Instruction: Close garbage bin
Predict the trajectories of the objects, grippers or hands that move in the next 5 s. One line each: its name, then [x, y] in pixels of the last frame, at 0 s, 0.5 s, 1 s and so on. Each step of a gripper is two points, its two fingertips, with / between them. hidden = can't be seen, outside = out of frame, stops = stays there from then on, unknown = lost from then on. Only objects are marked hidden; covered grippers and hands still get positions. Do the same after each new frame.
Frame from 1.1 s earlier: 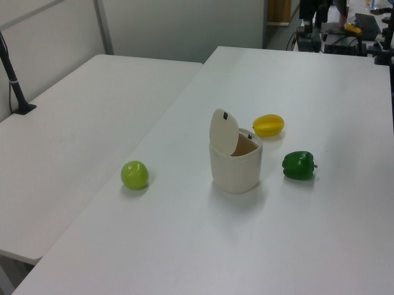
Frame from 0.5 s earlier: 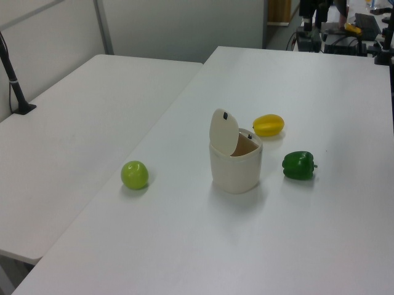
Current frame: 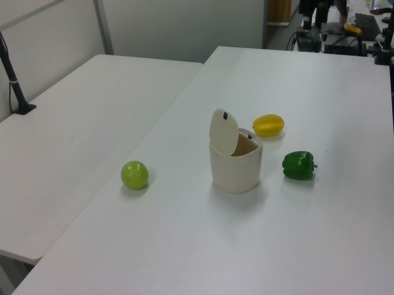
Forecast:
gripper: [324, 23]/[309, 30] [318, 30]/[312, 33] [314, 32]/[314, 32] [309, 38]/[309, 38] [300, 47]/[300, 47] [264, 63]/[264, 63] [246, 75]/[247, 75] [229, 87]/[230, 87] [217, 102]/[217, 102] [216, 113]/[216, 113] [224, 115]/[224, 115]

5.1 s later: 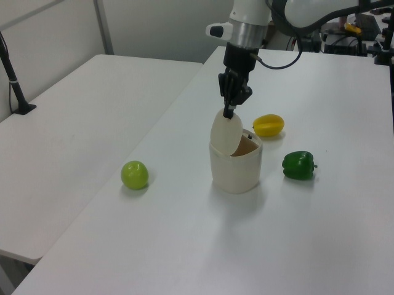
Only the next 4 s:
white garbage bin lid: [227, 132] [230, 134] [234, 137] [235, 140] [237, 142] stops
gripper: [226, 116]/[227, 117] [234, 121]/[235, 121] [240, 126]/[240, 126] [244, 129]/[244, 129] [245, 134]/[245, 134] [245, 134]/[245, 134] [254, 115]/[254, 115] [282, 76]/[282, 76] [294, 55]/[293, 56]

